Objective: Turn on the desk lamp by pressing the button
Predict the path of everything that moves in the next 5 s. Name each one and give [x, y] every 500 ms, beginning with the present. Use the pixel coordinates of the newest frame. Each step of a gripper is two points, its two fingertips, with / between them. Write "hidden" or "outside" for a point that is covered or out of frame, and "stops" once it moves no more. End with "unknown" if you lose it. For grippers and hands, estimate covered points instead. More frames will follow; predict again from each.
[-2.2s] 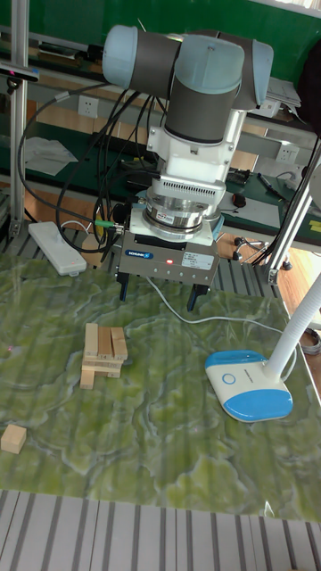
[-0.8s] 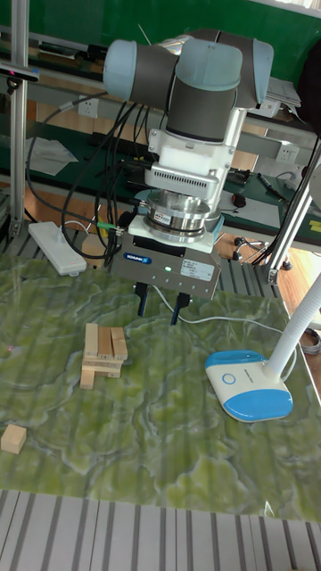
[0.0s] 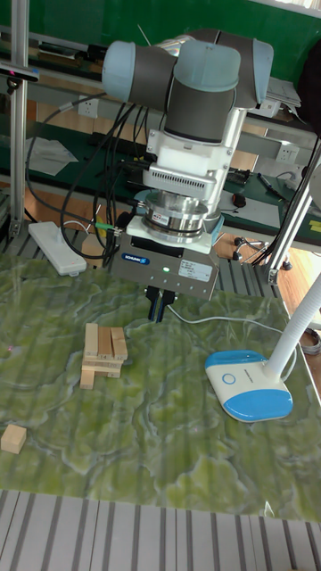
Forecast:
black two-finger gripper: [151, 320]/[159, 322] [151, 320]/[158, 322] [150, 320]/[157, 322] [145, 321]/[152, 322] [148, 318]/[155, 319] [150, 315]/[157, 316] [152, 313]/[159, 314] [153, 311]/[160, 312] [153, 313]/[160, 314] [152, 317]/[159, 318] [152, 322]/[159, 323]

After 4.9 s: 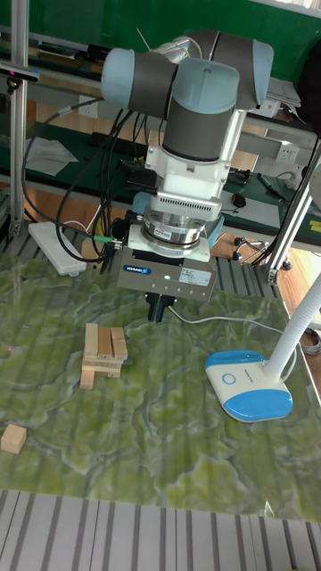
black two-finger gripper: [151, 321]/[159, 322] [155, 328]/[162, 330] [160, 336]/[166, 337] [164, 344]/[170, 345] [164, 343]/[170, 344] [164, 341]/[170, 342] [175, 338]/[181, 339] [187, 335]/[193, 336] [200, 332]/[206, 333] stops

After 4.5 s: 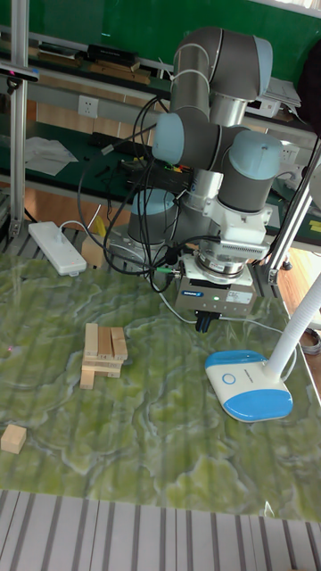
black two-finger gripper: [199, 331]/[204, 332] [199, 332]/[204, 333] [199, 332]/[204, 333] [202, 336]/[208, 337] [216, 352]/[222, 353] [222, 361]/[229, 362] [227, 369]/[233, 369] [231, 376]/[237, 377] [231, 376]/[237, 376] [232, 375]/[238, 375] [229, 374]/[235, 374]

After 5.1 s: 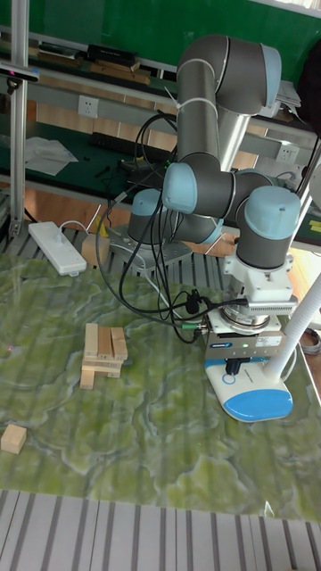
black two-finger gripper: [229, 374]/[235, 374] [228, 375]/[234, 375] [228, 375]/[234, 375] [228, 378]/[234, 378] [229, 380]/[235, 380] [231, 385]/[237, 385] [234, 389]/[240, 389] [230, 380]/[236, 380] [227, 374]/[233, 374] [227, 376]/[233, 375] [228, 377]/[234, 377]

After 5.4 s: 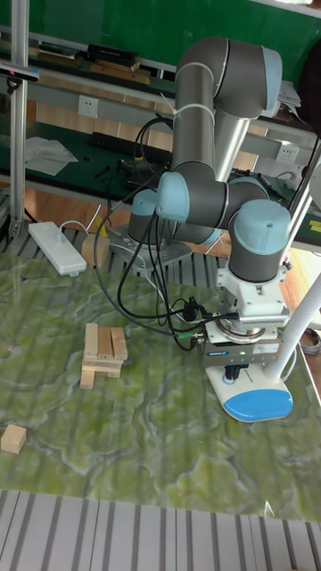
black two-finger gripper: [229, 379]/[235, 378] [228, 379]/[234, 379] [227, 380]/[233, 379] [227, 380]/[234, 380] [228, 380]/[234, 380] [227, 379]/[233, 378] [226, 377]/[232, 377] [223, 369]/[229, 369] [220, 357]/[226, 357] [214, 347]/[220, 346] [203, 339]/[209, 339]

